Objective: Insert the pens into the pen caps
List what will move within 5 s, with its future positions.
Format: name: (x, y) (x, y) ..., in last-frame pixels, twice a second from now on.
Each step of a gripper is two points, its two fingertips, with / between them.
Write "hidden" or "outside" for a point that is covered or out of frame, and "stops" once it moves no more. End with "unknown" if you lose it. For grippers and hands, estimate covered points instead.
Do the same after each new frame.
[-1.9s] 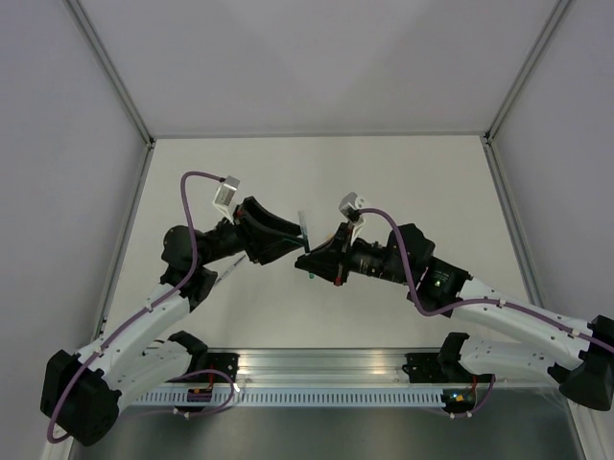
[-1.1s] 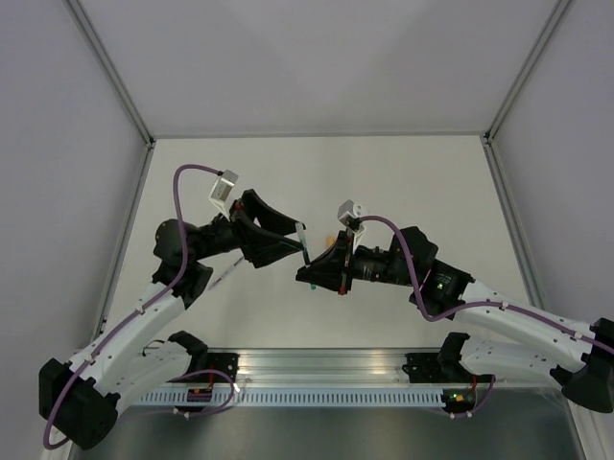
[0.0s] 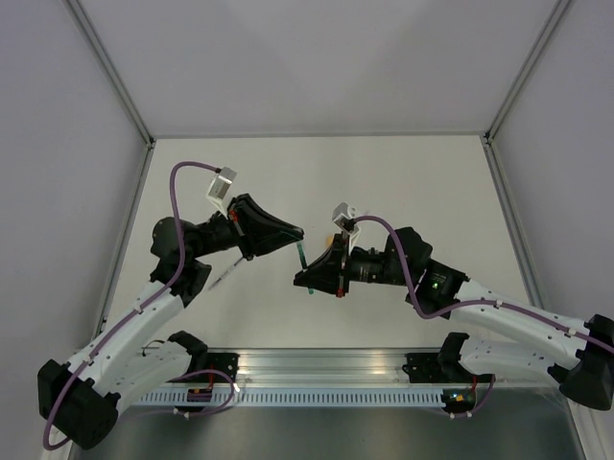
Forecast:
green pen with clear cap: (304, 262) (304, 258) (300, 246) (300, 239) (303, 208) (314, 167) (326, 195) (326, 241) (315, 245) (310, 246) (305, 236)
robot's left gripper: (303, 233)/(303, 233) (300, 231)/(300, 231) (294, 218)/(294, 218) (295, 214)/(295, 214) (293, 210)/(293, 210) (310, 254)/(310, 254) (306, 236)/(302, 260) (304, 211)/(306, 234) (309, 210)/(311, 225) (312, 222)/(312, 222) (307, 213)/(307, 213)
robot's right gripper: (295, 277)/(295, 277) (298, 271)/(298, 271) (296, 255)/(296, 255) (300, 248)/(300, 248) (300, 240)/(300, 240) (306, 159)/(306, 159) (320, 214)/(320, 214) (319, 254)/(319, 254) (306, 261)/(306, 261) (302, 261)/(302, 261) (301, 249)/(301, 249)

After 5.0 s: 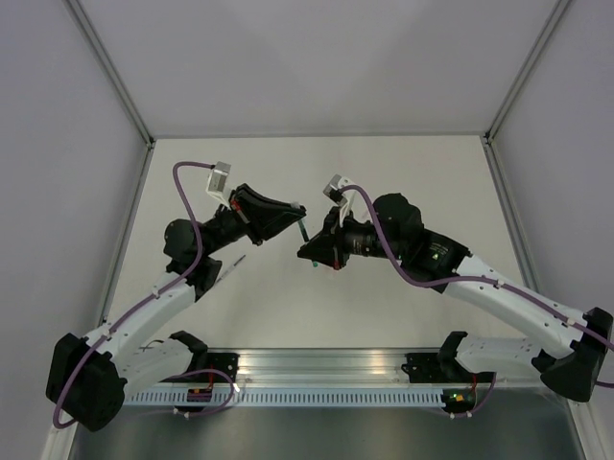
green pen with clear cap: (305, 235) (307, 230) (315, 232) hidden hidden (347, 271) stops
robot's left gripper: (306, 211)/(306, 211) (302, 201)/(302, 201) (318, 195)/(318, 210) (281, 197)/(301, 209) (260, 240)/(287, 243) (251, 235)/(279, 237) (249, 234)/(276, 236) (247, 235)/(275, 236) stops
robot's right gripper: (301, 248)/(301, 248) (294, 239)/(294, 239) (306, 244)/(306, 244) (327, 263)/(327, 263) (348, 287)/(348, 287) (345, 279)/(346, 279) (344, 273)/(349, 272) (355, 242)/(365, 242) (358, 207)/(369, 208) (363, 212)/(373, 215) (365, 211)/(374, 214)

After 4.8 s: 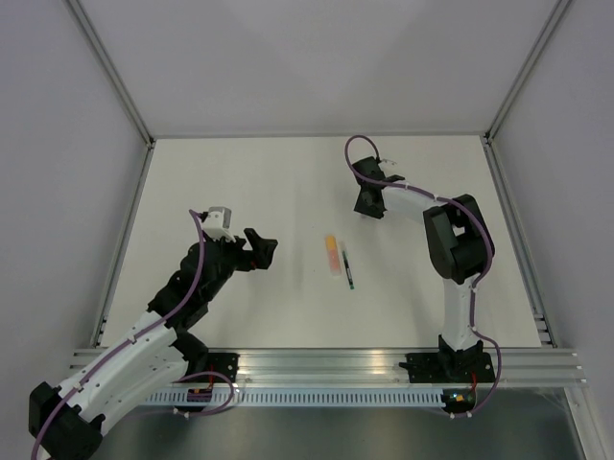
thin purple and white pen: hidden hidden hidden (226, 272) (226, 272) (226, 272) (227, 273) (232, 274) (249, 269) (283, 255) (309, 256)
small clear pen cap: (366, 214) (366, 215) (364, 215) (365, 223) (364, 236) (359, 231) (357, 226) (357, 226) (354, 224) (347, 217) (336, 206)
robot's left gripper: (246, 239)/(274, 240) (246, 239)/(274, 240) (247, 239)/(275, 240) (262, 237)/(289, 240) (240, 223)/(268, 231) (216, 256)/(237, 265) (220, 268)/(234, 276) (234, 275)/(234, 275) (247, 264)/(247, 264) (283, 248)/(283, 248) (310, 255)/(310, 255)
robot's right gripper: (365, 211)/(373, 214) (367, 212)/(374, 214) (366, 211)/(368, 212) (367, 213)/(367, 213) (364, 234)/(364, 234) (356, 224)/(356, 224) (358, 220)/(358, 220) (358, 220)/(358, 220) (357, 220)/(357, 220) (349, 217)/(349, 217) (338, 198)/(338, 198)

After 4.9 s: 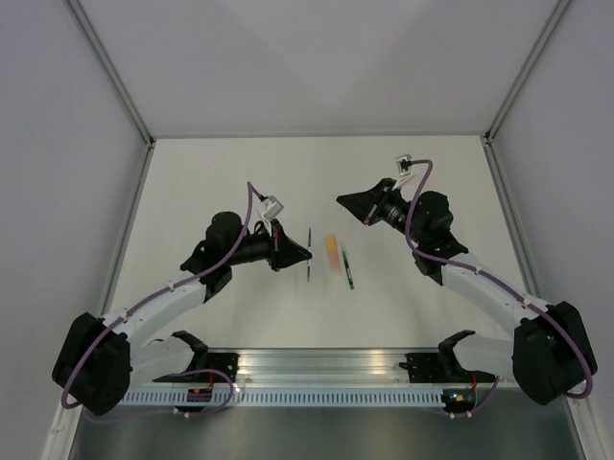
thin purple and white pen: (309, 255) (307, 260) (306, 263) (306, 264) stops
small clear pen cap: (339, 204) (318, 217) (305, 226) (302, 228) (301, 232) (301, 236) (300, 235) (299, 235) (301, 236) (301, 242) (302, 243)
robot's left gripper: (311, 253)/(311, 253) (310, 262)/(310, 262) (308, 262)/(308, 262) (308, 263)/(308, 263) stops
robot's right gripper: (340, 198)/(340, 198) (308, 217)/(308, 217) (304, 220)/(304, 220) (301, 221)/(301, 221) (300, 226)/(300, 226) (300, 229)/(300, 229) (299, 229)/(299, 229) (298, 228)/(298, 228) (300, 229)/(300, 229) (302, 235)/(302, 235) (302, 240)/(302, 240)

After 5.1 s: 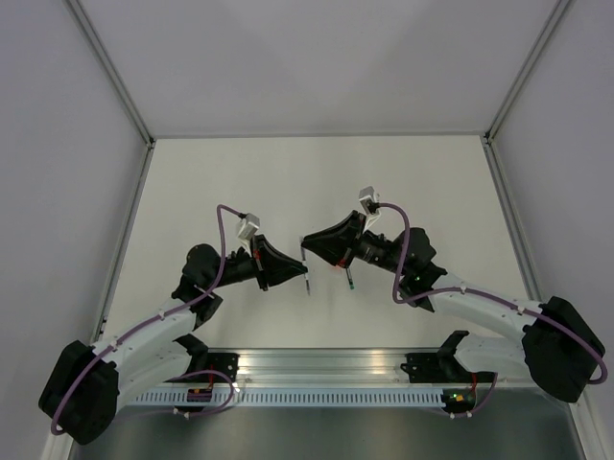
thin purple and white pen: (305, 268) (304, 267) (303, 265) (302, 267) (308, 254) (315, 254) (316, 257) (315, 256) (315, 256) (314, 258) (312, 250)
small clear pen cap: (302, 243) (300, 242) (297, 241) (296, 240) (304, 226) (311, 228) (311, 231) (311, 231) (311, 231) (310, 233) (305, 224)
robot's left gripper: (307, 267)/(307, 267) (306, 266)/(306, 266) (305, 265)/(305, 265) (303, 264)/(303, 264) (304, 251)/(304, 275) (295, 209)/(300, 235) (308, 205)/(315, 214) (310, 215)/(314, 220) (313, 226)/(314, 228) (314, 231)/(314, 231) (308, 221)/(308, 221)
robot's right gripper: (303, 242)/(304, 239) (304, 257)/(308, 246) (307, 290)/(310, 272) (295, 291)/(297, 283) (300, 273)/(300, 273) (310, 277)/(310, 277) (311, 278)/(311, 278) (311, 278)/(311, 278) (311, 277)/(311, 277) (311, 278)/(311, 278) (309, 266)/(309, 266)

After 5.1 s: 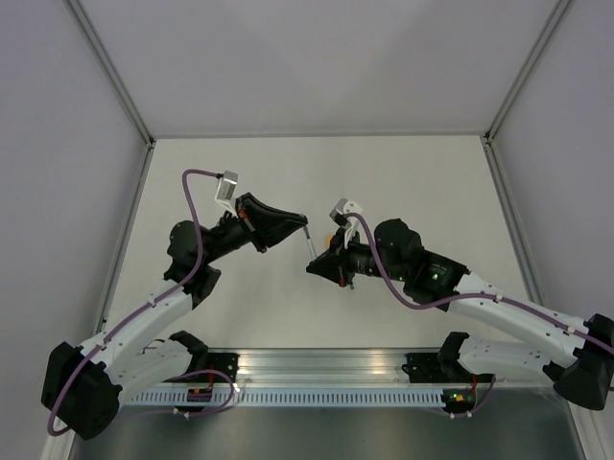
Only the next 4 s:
thin purple and white pen: (312, 248) (306, 229) hidden hidden hidden (315, 267) stops
small clear pen cap: (304, 221) (299, 201) hidden hidden hidden hidden hidden hidden (304, 248)
robot's left gripper: (308, 220)/(308, 220) (301, 212)/(302, 214) (280, 173)/(298, 189) (254, 244)/(281, 244) (242, 232)/(269, 232) (236, 229)/(263, 229) (235, 231)/(263, 230) (239, 232)/(266, 233) (257, 222)/(279, 237)
robot's right gripper: (309, 264)/(309, 264) (303, 255)/(303, 255) (320, 261)/(320, 261) (322, 281)/(322, 281) (321, 282)/(323, 282) (319, 276)/(323, 276) (320, 274)/(331, 273) (313, 232)/(345, 229) (346, 235)/(376, 228)

